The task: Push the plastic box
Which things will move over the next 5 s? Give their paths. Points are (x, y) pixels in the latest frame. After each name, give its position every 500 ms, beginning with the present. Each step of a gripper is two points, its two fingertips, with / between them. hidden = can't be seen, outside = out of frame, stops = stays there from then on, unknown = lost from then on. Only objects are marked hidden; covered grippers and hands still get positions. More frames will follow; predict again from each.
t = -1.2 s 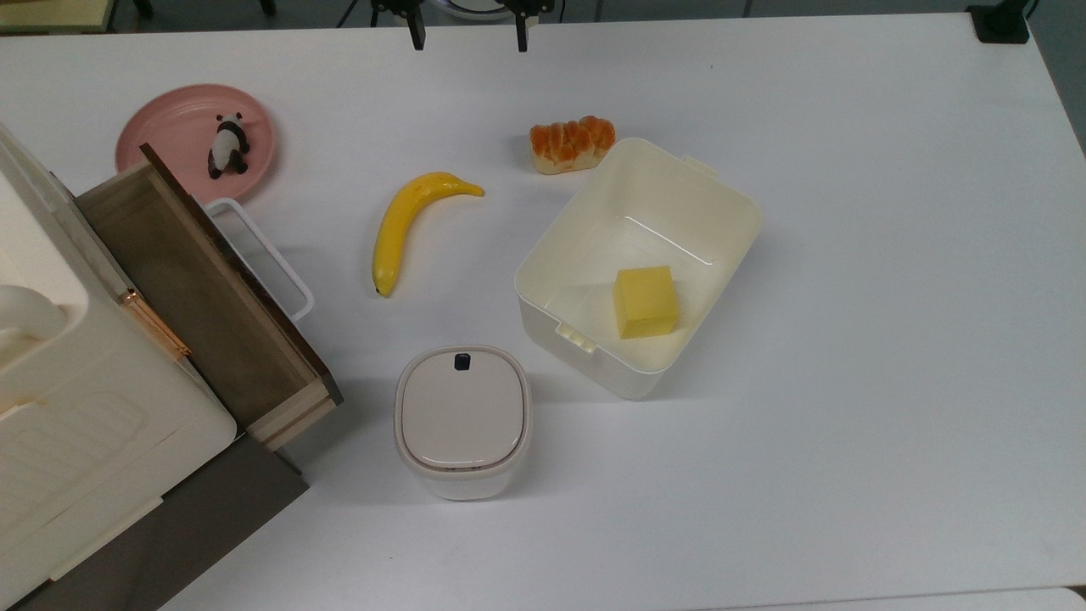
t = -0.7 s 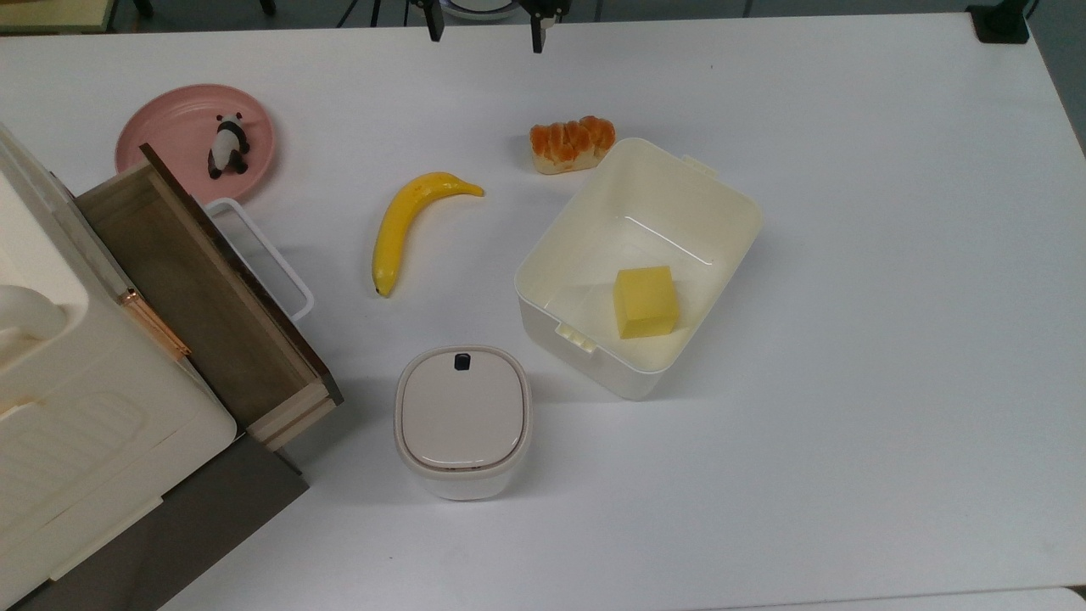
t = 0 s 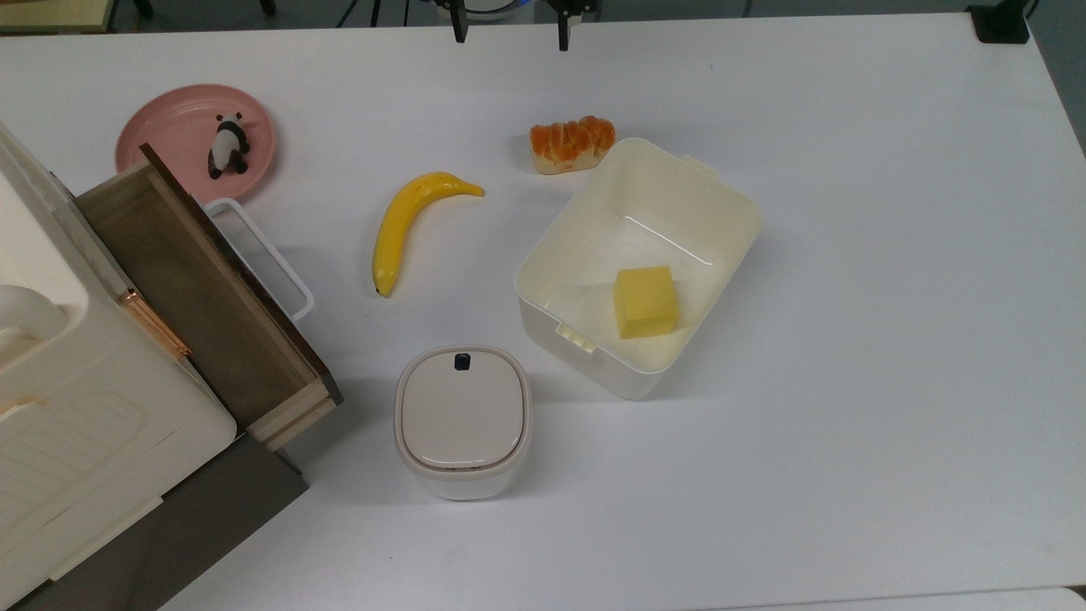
cream plastic box: (636, 268) (636, 268) (636, 268) (636, 268) (636, 268) (636, 268) (636, 268) (636, 268) (646, 276) (660, 287) (679, 300)
yellow cube: (646, 300) (646, 300) (646, 300) (646, 300) (646, 300) (646, 300) (646, 300) (646, 300) (654, 308) (666, 320) (683, 333)
gripper: (466, 36)/(560, 43) (483, 45)/(576, 46) (494, 69)/(583, 50) (481, 111)/(549, 66) (484, 156)/(539, 106) (500, 179)/(545, 124) (513, 209)/(555, 153) (527, 219)/(571, 167) (538, 231)/(584, 182) (553, 244)/(599, 195) (573, 266)/(619, 217)

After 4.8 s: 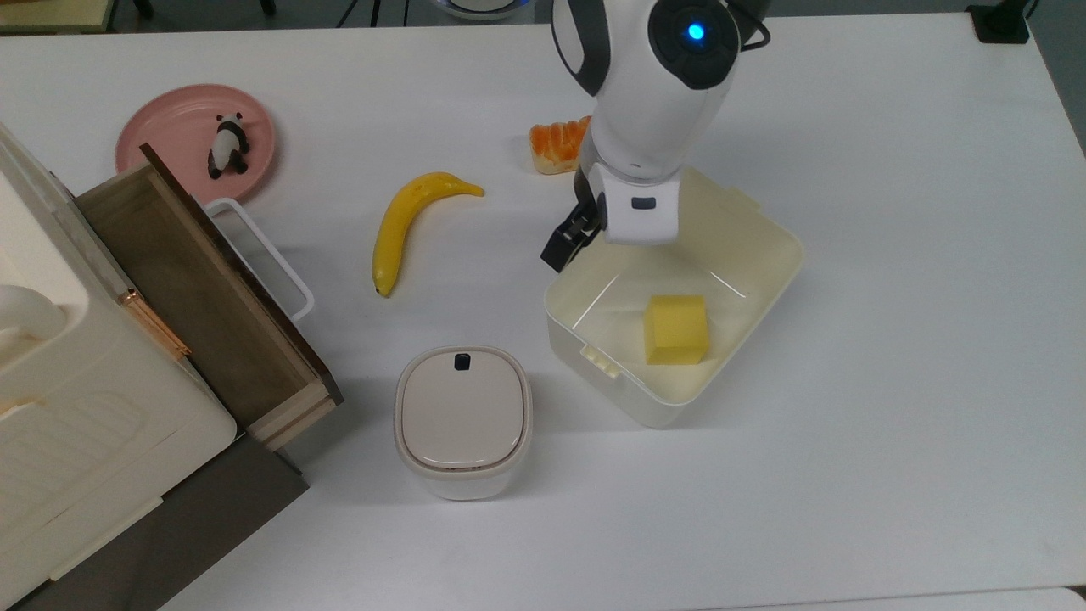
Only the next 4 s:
cream plastic box: (672, 297) (693, 307) (698, 311) stops
yellow cube: (677, 329) (695, 341) (700, 344) stops
purple cube: hidden hidden hidden hidden hidden hidden hidden (411, 34) (390, 87)
gripper: (560, 261)/(608, 212) (580, 275)/(628, 227) (583, 281)/(632, 233) (583, 284)/(632, 236) (522, 207)/(588, 165) (473, 123)/(570, 118) (441, 32)/(540, 37) (434, 29)/(531, 38) (432, 29)/(528, 39)

